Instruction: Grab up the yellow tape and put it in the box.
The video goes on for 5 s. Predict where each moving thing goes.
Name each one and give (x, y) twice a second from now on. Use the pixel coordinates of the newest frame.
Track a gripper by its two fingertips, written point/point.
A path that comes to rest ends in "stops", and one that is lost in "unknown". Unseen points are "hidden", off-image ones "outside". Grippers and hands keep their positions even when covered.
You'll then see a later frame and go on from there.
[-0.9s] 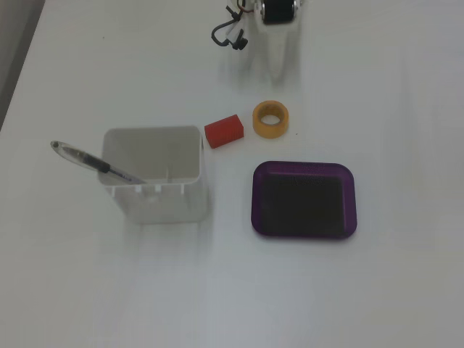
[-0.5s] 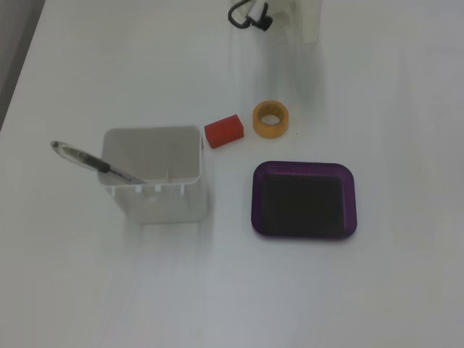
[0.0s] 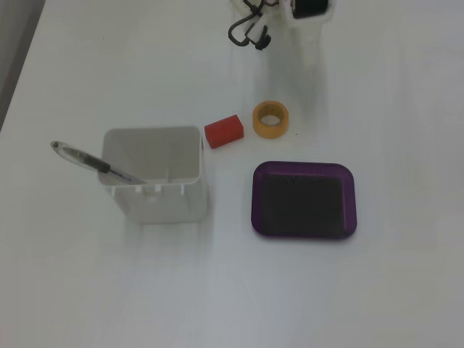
yellow tape roll: (270, 119) (270, 119) (270, 119) (270, 119) (276, 113) (355, 83) (364, 128) (345, 162) (327, 196) stops
gripper: (304, 70)/(308, 75) (275, 80)/(278, 90) (275, 91)/(277, 101) (275, 102)/(277, 112) (274, 101)/(274, 103) (345, 80)/(345, 80) (368, 133)/(368, 133) (327, 176)/(327, 176) (322, 176)/(327, 183) (332, 107)/(338, 113) (306, 15)/(311, 20)

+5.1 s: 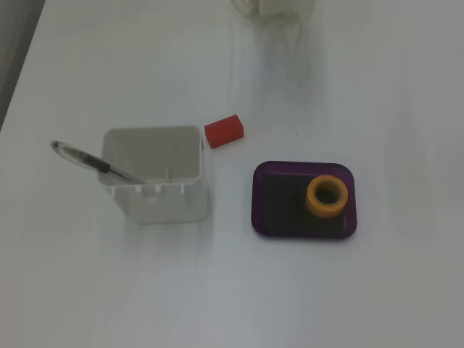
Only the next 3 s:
gripper: (302, 14)/(306, 18) (286, 41)/(289, 42) (271, 67)/(272, 70) stops

